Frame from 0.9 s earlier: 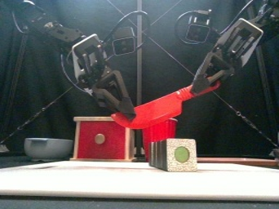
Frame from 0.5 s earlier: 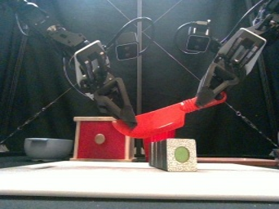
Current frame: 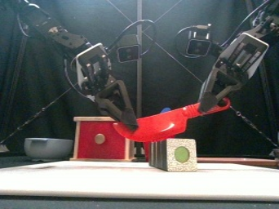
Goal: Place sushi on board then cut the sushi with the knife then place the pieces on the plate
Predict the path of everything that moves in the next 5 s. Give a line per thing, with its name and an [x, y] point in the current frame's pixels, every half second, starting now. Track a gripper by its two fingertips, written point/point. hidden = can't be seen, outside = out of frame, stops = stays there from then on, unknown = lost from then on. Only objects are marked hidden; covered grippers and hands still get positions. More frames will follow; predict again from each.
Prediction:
red plastic knife: [168, 123] [170, 124] [169, 125] [170, 124] [172, 130] [175, 144] [174, 145] [173, 124] [176, 120] [178, 121] [179, 129]
left gripper: [136, 130]/[133, 128] [136, 132]/[133, 130] [136, 133]/[133, 131] [137, 132]/[134, 131] [138, 137]/[135, 135] [138, 148]/[135, 145] [138, 147]/[135, 145] [140, 126]/[137, 125] [143, 124]/[139, 123] [144, 128]/[140, 126] [144, 136]/[140, 134]
right gripper: [201, 113]/[200, 111] [202, 115]/[201, 113] [202, 116]/[201, 113] [203, 116]/[201, 113] [205, 122]/[203, 120] [208, 144]/[206, 141] [206, 148]/[205, 145] [205, 123]/[203, 120] [210, 114]/[208, 112] [213, 114]/[211, 112] [215, 121]/[212, 119]

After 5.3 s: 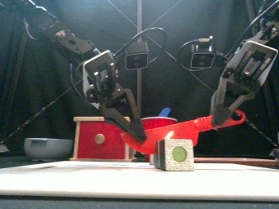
red plastic knife: [180, 134] [180, 144] [180, 143] [180, 126] [180, 113] [181, 117] [183, 122] [184, 139] [190, 150] [182, 127] [185, 98]
left gripper: [143, 142]/[140, 140] [139, 148]/[136, 146] [137, 145]/[134, 143] [139, 130]/[136, 128] [140, 119]/[137, 117] [140, 123]/[136, 121] [139, 127]/[136, 125] [138, 145]/[135, 143] [133, 153]/[130, 150] [133, 135]/[130, 133] [146, 104]/[143, 103]
right gripper: [215, 127]/[213, 125] [219, 143]/[216, 141] [220, 144]/[217, 141] [220, 121]/[217, 119] [220, 104]/[218, 103] [223, 109]/[220, 108] [226, 114]/[223, 113] [230, 134]/[226, 132] [238, 147]/[234, 144] [232, 121]/[228, 119] [225, 91]/[222, 90]

